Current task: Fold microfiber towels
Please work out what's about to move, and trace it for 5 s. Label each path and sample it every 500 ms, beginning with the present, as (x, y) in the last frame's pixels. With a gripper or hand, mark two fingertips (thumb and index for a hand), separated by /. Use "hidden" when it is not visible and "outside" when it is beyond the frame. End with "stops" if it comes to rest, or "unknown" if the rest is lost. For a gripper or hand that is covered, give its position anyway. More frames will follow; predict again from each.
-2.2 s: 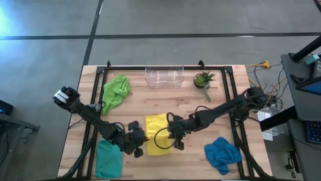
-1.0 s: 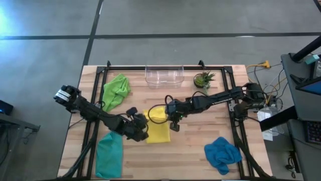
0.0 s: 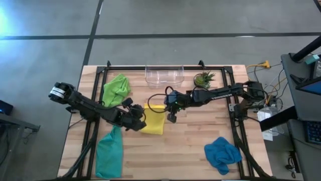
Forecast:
robot's left gripper: (144, 108)/(144, 108) (143, 108)/(143, 108) (141, 107)/(141, 107) (144, 104)/(144, 104) (143, 103)/(145, 107) (147, 121)/(147, 124) (146, 127)/(146, 127) (145, 126)/(145, 126) (137, 122)/(137, 122) (147, 129)/(147, 129) (139, 141)/(139, 141)
robot's right gripper: (165, 110)/(165, 110) (164, 112)/(164, 112) (163, 109)/(163, 109) (164, 110)/(164, 110) (165, 108)/(166, 106) (157, 123)/(158, 119) (157, 130)/(158, 129) (161, 128)/(162, 127) (162, 127)/(162, 126) (169, 130)/(169, 129) (170, 138)/(169, 135)

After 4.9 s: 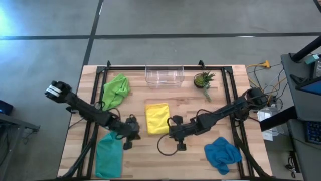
yellow microfiber towel: (157, 119) (158, 119) (158, 119) (159, 119) (160, 120) (160, 120) (161, 121) (162, 121) (162, 125) (163, 129) (164, 132)
robot's left gripper: (140, 139)/(140, 139) (140, 141)/(140, 141) (141, 141)/(141, 141) (141, 142)/(141, 142) (144, 140)/(144, 142) (151, 134)/(150, 141) (152, 130)/(150, 137) (150, 133)/(150, 134) (150, 134)/(150, 135) (151, 142)/(151, 142) (152, 138)/(152, 138)
robot's right gripper: (169, 137)/(169, 136) (171, 135)/(169, 128) (171, 133)/(170, 127) (172, 133)/(171, 130) (172, 132)/(172, 131) (171, 132)/(171, 132) (172, 134)/(171, 133) (172, 134)/(172, 134) (173, 136)/(173, 135) (175, 142)/(175, 142) (175, 138)/(175, 137)

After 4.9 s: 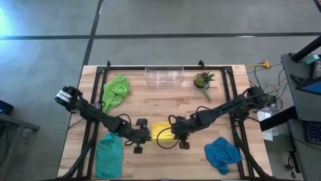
yellow microfiber towel: (164, 132) (164, 131) (164, 130) (164, 128) (164, 126) stops
robot's left gripper: (151, 139)/(151, 139) (153, 133)/(153, 133) (153, 130)/(153, 130) (152, 125)/(152, 125) (152, 124)/(152, 124) (152, 120)/(153, 122) (157, 121)/(159, 127) stops
robot's right gripper: (175, 139)/(175, 138) (175, 134)/(175, 133) (174, 128)/(174, 128) (174, 124)/(174, 124) (174, 122)/(174, 121) (173, 119)/(174, 117) (168, 127)/(168, 122) (168, 128)/(167, 123) (168, 129)/(168, 122) (174, 129)/(173, 120) (172, 127)/(172, 118)

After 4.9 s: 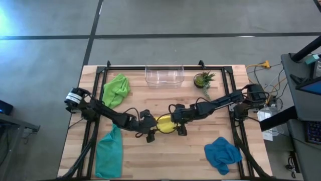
robot's left gripper: (158, 123)/(160, 129) (160, 121)/(161, 127) (158, 112)/(160, 117) (157, 115)/(158, 120) (156, 124)/(157, 128) (155, 126)/(156, 130) (154, 124)/(156, 127) (156, 117)/(159, 119) (157, 118)/(159, 119) (155, 118)/(158, 120) (157, 123)/(159, 125)
robot's right gripper: (173, 128)/(173, 119) (173, 128)/(175, 122) (173, 137)/(178, 135) (173, 135)/(179, 134) (175, 126)/(181, 125) (175, 118)/(182, 116) (169, 123)/(174, 122) (173, 123)/(178, 123) (173, 119)/(178, 120) (170, 118)/(174, 115) (171, 114)/(172, 109)

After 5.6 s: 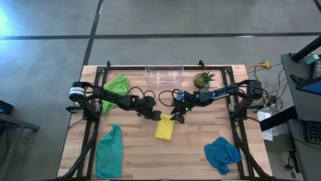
yellow microfiber towel: (165, 127) (164, 128) (163, 129) (161, 129) (160, 130) (160, 130) (160, 130) (159, 131) (157, 130) (156, 128) (156, 127)
hand on the left: outside outside outside outside outside outside outside (302, 8)/(302, 13) (273, 13)/(274, 18) (238, 25)/(239, 29) (184, 23)/(184, 26)
robot's left gripper: (157, 119)/(160, 120) (156, 121)/(159, 122) (155, 121)/(159, 122) (155, 120)/(159, 121) (154, 120)/(157, 123) (154, 121)/(155, 125) (155, 119)/(157, 125) (158, 120)/(159, 125) (156, 122)/(156, 124) (156, 124)/(156, 124) (155, 121)/(155, 121)
robot's right gripper: (170, 119)/(171, 114) (165, 124)/(165, 120) (165, 124)/(165, 122) (163, 122)/(163, 122) (163, 124)/(163, 123) (163, 122)/(163, 122) (163, 123)/(163, 123) (160, 123)/(160, 123) (160, 122)/(160, 122) (161, 121)/(161, 118) (162, 124)/(161, 117)

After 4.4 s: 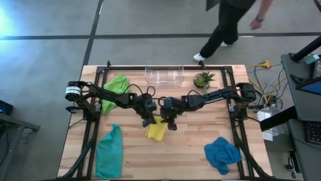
yellow microfiber towel: (156, 129) (155, 127) (157, 126) (157, 125) (156, 125) (157, 125) (157, 125) (154, 121) (154, 100) (155, 81) (158, 74)
hand on the left: (250, 25)/(251, 29) (189, 25)/(189, 28) (164, 16)/(166, 19) (149, 20)/(151, 23) (133, 25)/(136, 28) outside outside outside outside outside (112, 21)/(115, 22)
robot's left gripper: (156, 123)/(156, 123) (155, 121)/(155, 122) (156, 120)/(156, 120) (154, 120)/(154, 120) (155, 120)/(155, 120) (157, 119)/(157, 119) (156, 119)/(156, 120) (154, 109)/(153, 115) (143, 98)/(144, 106) (141, 93)/(143, 100) (146, 94)/(149, 101)
robot's right gripper: (161, 122)/(161, 119) (162, 124)/(161, 118) (161, 121)/(160, 114) (161, 122)/(160, 116) (160, 121)/(160, 115) (160, 120)/(160, 116) (161, 118)/(161, 118) (159, 117)/(159, 117) (156, 102)/(156, 102) (159, 77)/(159, 77) (163, 70)/(163, 69)

